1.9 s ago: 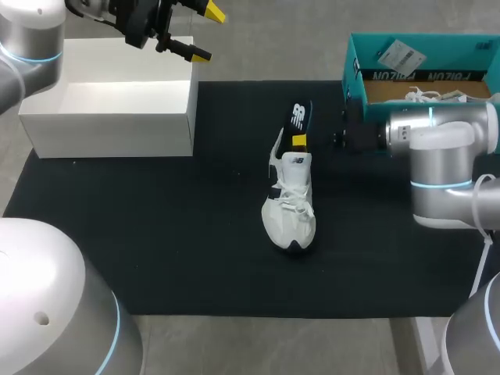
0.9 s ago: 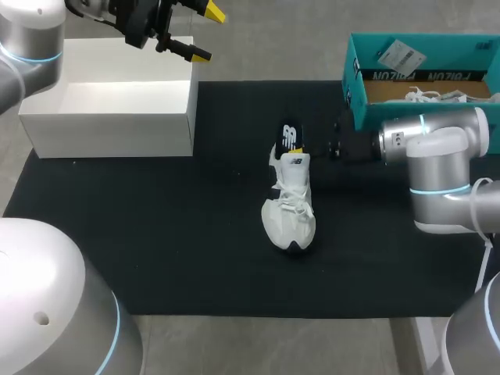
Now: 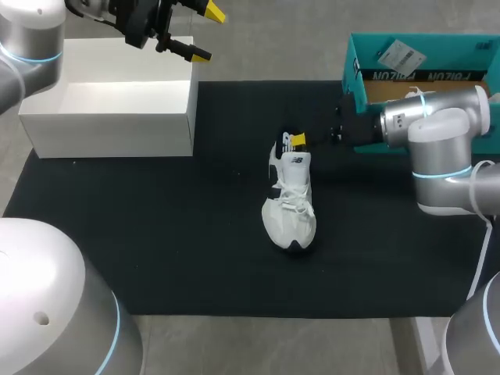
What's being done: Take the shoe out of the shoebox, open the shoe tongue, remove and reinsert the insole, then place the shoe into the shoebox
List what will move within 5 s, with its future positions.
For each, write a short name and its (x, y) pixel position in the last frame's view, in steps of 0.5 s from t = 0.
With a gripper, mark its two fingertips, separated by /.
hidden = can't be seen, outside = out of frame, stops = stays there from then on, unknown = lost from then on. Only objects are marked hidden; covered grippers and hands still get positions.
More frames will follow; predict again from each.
black insole: (291, 179) (290, 189) stops
robot's right gripper: (291, 144)/(292, 144) (286, 160)/(287, 160) (287, 157)/(289, 158) (286, 157)/(287, 157) (286, 155)/(288, 156) (283, 144)/(293, 145) (287, 132)/(301, 135) (302, 128)/(304, 128) (296, 130)/(296, 130) (288, 139)/(288, 139) (292, 145)/(292, 145)

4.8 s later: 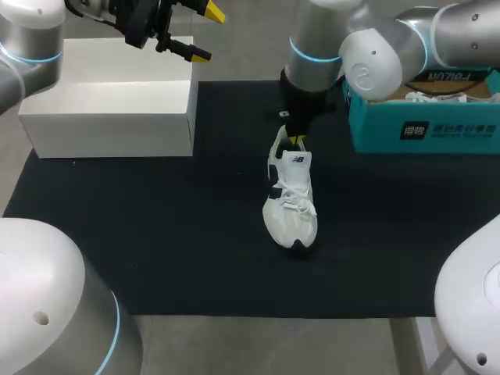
robot's right gripper: (292, 142)/(292, 142) (291, 152)/(291, 152) (291, 162)/(291, 162) (288, 161)/(288, 161) (291, 157)/(291, 157) (287, 158)/(287, 158) (294, 164)/(294, 164) (290, 171)/(290, 171) (290, 177)/(290, 177) (289, 181)/(289, 181) (290, 168)/(290, 168)

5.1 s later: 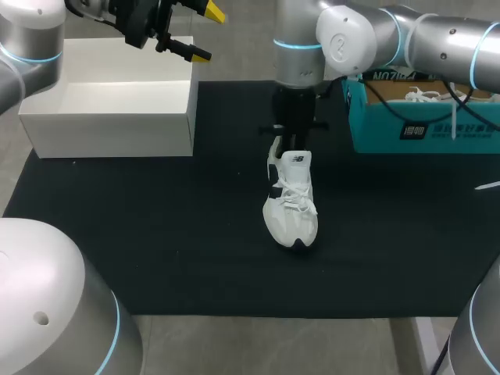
robot's right gripper: (290, 172)/(291, 171) (277, 172)/(305, 170) (274, 176)/(310, 173) (276, 169)/(308, 163) (291, 169)/(295, 168) (294, 176)/(294, 176) (270, 150)/(270, 150) (276, 151)/(276, 151) (306, 137)/(307, 137) (301, 125)/(303, 117) (290, 136)/(296, 113)

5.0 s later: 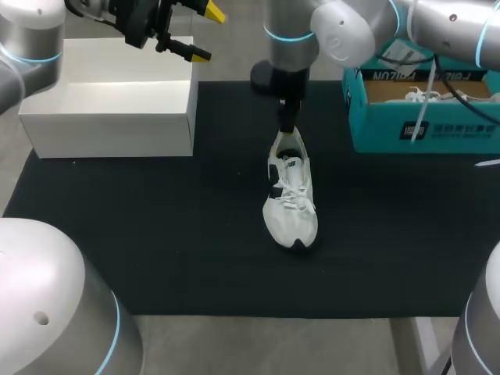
white sneaker: (291, 189) (291, 189) (291, 189) (296, 173) (309, 133) (322, 93) (335, 63) (347, 50) (384, 37) (433, 33) (468, 29)
black insole: (291, 196) (291, 196) (291, 196) (296, 180) (309, 139) (322, 99) (330, 74) hidden hidden hidden hidden
robot's right gripper: (290, 136)/(296, 113) (288, 150)/(293, 126) (289, 155)/(293, 134) (291, 146)/(292, 142) (297, 114)/(298, 109) (309, 56)/(310, 51) (327, 11)/(329, 6) (329, 8)/(330, 3) outside outside outside

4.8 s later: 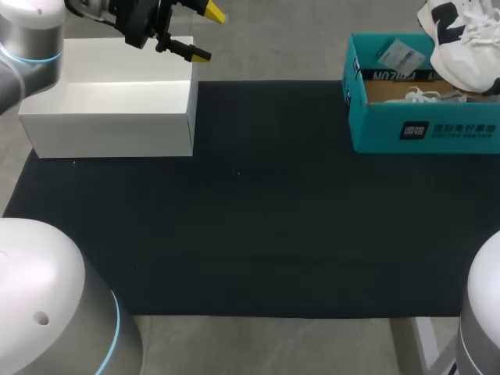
white sneaker: (462, 30) (477, 28) (491, 26) (498, 27) (486, 28) (463, 22) (449, 7) (443, 0) (440, 20) (438, 44) (438, 48)
robot's right gripper: outside outside outside outside outside outside outside outside (498, 23)/outside (491, 54)/(497, 55) (496, 53)/outside

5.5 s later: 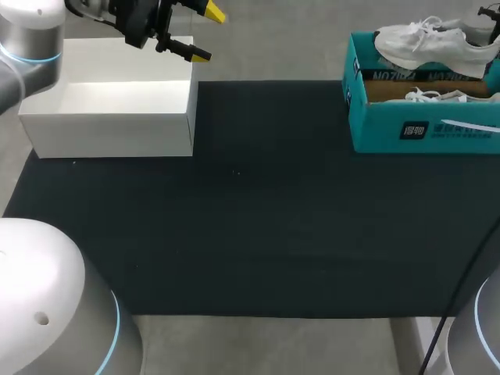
white sneaker: (437, 47) (434, 66) (430, 74) (426, 83) stops
black insole: (437, 52) (434, 70) (430, 79) (426, 87) hidden hidden hidden hidden hidden hidden hidden
robot's left gripper: (222, 23)/(211, 57) (222, 23)/(211, 57) (222, 23)/(211, 57) (222, 23)/(211, 57) (222, 23)/(211, 57) (222, 23)/(211, 57) (222, 23)/(211, 57) (232, 12)/(218, 49) outside/(211, 33) outside/(212, 34) outside/(223, 25)
robot's right gripper: (492, 57)/(498, 58) (486, 70)/(492, 71) (481, 83)/(486, 84) (475, 94)/(481, 95) (467, 81)/(488, 87) (459, 50)/(490, 66) (457, 42)/(490, 56) (454, 52)/(490, 63) (443, 64)/(483, 71) (441, 72)/(482, 79) (426, 93)/(466, 99)

